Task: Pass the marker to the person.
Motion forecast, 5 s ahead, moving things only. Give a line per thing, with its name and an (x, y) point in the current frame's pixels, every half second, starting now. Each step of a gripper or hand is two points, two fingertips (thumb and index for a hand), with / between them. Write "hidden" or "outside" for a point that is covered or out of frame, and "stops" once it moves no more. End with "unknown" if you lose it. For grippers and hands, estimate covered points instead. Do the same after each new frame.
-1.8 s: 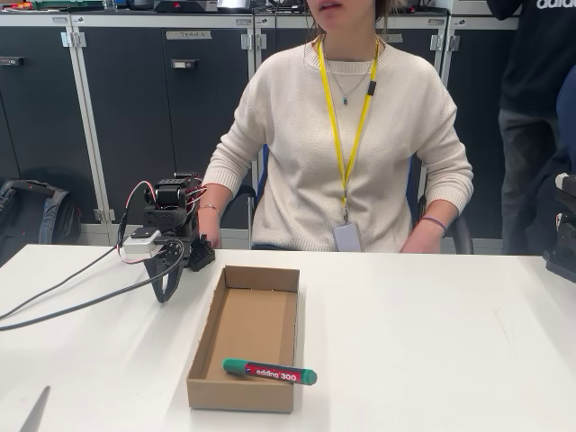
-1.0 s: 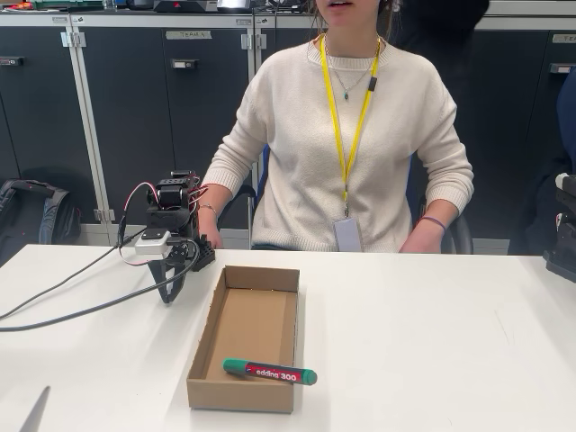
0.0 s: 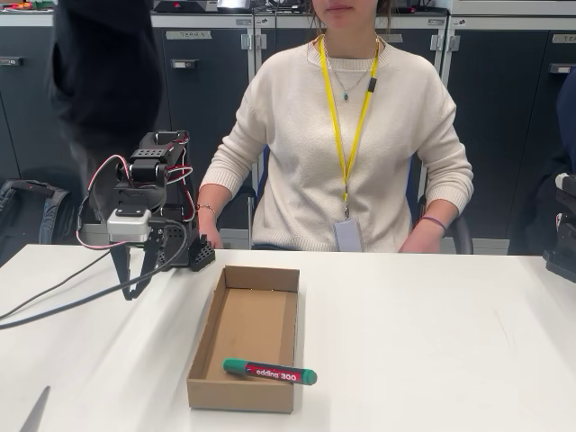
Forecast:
black camera cable: (115, 289) (138, 299) (162, 308) (171, 325) (171, 346) (178, 349) (189, 340) (192, 340) (190, 349) (190, 363) (191, 372)
hand on the right: (399, 254)/(401, 268) (390, 252)/(392, 267) (381, 251)/(382, 265) (377, 250)/(378, 265) (377, 250)/(378, 265) (377, 250)/(378, 265) (377, 250)/(378, 265) (377, 250)/(378, 265) (377, 250)/(378, 265) (377, 250)/(378, 265) (396, 240)/(386, 264)
gripper: (137, 301)/(137, 301) (160, 316)/(160, 316) (209, 317)/(209, 317) (233, 320)/(233, 320) (211, 359)/(211, 359) (242, 353)/(242, 353) (269, 346)/(270, 346) (268, 354)/(284, 345) (260, 357)/(278, 348) (247, 369)/(268, 360) (249, 382)/(270, 372)

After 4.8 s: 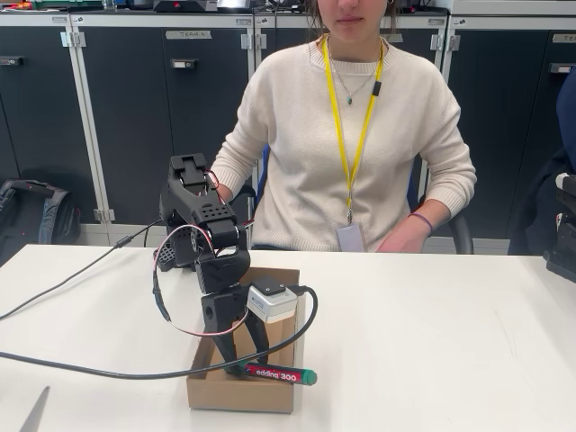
green marker: (270, 372) (268, 373) (275, 361) (319, 295) (353, 261) (381, 249) (409, 238) (385, 240) (360, 243) (335, 246) (344, 253)
black camera cable: (191, 372) (192, 372) (196, 361) (209, 307) (217, 282) (221, 276) (225, 271) (220, 278) (216, 285) (212, 292) (212, 294)
hand on the left: outside outside outside (219, 252)/(209, 263) (219, 252)/(209, 262) (219, 251)/(209, 262) (219, 250)/(209, 261) (219, 250)/(209, 261) (219, 250)/(209, 261) (219, 250)/(209, 261) (164, 225)/(154, 233)
hand on the right: (377, 250)/(378, 265) (425, 224)/(397, 263) (466, 208)/(415, 264) (483, 229)/(427, 280) (467, 249)/(406, 288) (429, 268)/(364, 291) (392, 286)/(321, 293) (392, 286)/(323, 294) (392, 285)/(324, 294) (392, 284)/(326, 294) (397, 285)/(340, 283)
gripper: (248, 376)/(269, 366) (252, 380)/(260, 376) (258, 377)/(266, 374) (299, 306)/(306, 303) (361, 260)/(364, 257) (384, 240)/(385, 237) (402, 252)/(403, 249) (380, 257)/(381, 254) (328, 255)/(331, 252) (324, 258)/(328, 254) (326, 259)/(339, 244)

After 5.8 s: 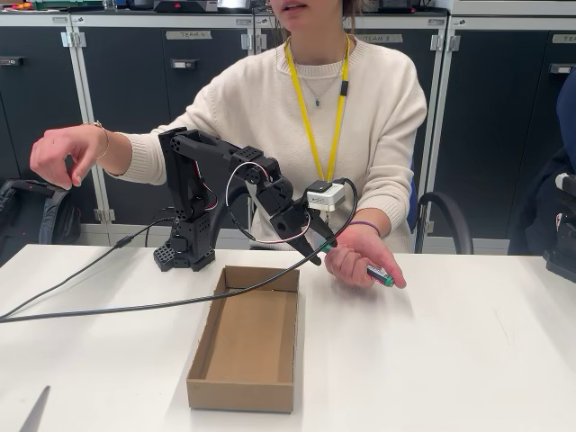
black camera cable: (212, 298) (212, 300) (193, 225) (188, 128) (183, 86) (181, 127) (180, 150) (180, 162) (180, 175) (192, 178) (204, 182)
hand on the left: (76, 184)/(68, 187) (120, 304)/(112, 325) (95, 220)/(91, 234) (129, 134)/(135, 137) (152, 96)/(164, 91) (158, 129)/(170, 122) (150, 162)/(157, 154) (134, 194)/(131, 187) (117, 226)/(106, 220) (130, 232)/(109, 229) (143, 238)/(111, 238)

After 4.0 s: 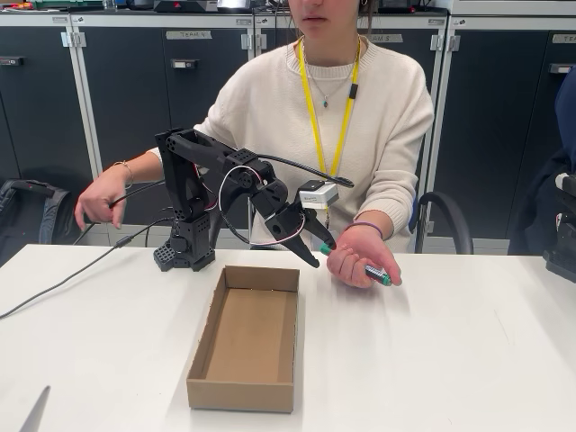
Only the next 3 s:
green marker: (356, 265) (355, 265) (355, 265) (362, 261) (381, 251) (400, 242) (411, 236)
black camera cable: (180, 175) (192, 178) (204, 182) (212, 185) stops
hand on the left: (117, 226)/(106, 220) (130, 232)/(109, 229) (143, 238)/(111, 238) (161, 242)/(126, 244) (186, 245)/(160, 247) (210, 247)/(194, 250) (225, 248)/(214, 252)
hand on the right: (398, 283)/(361, 264) (397, 283)/(361, 263) (396, 283)/(360, 263) (396, 276)/(366, 261) (395, 259)/(382, 256) (395, 241)/(397, 251) (394, 230)/(407, 248)

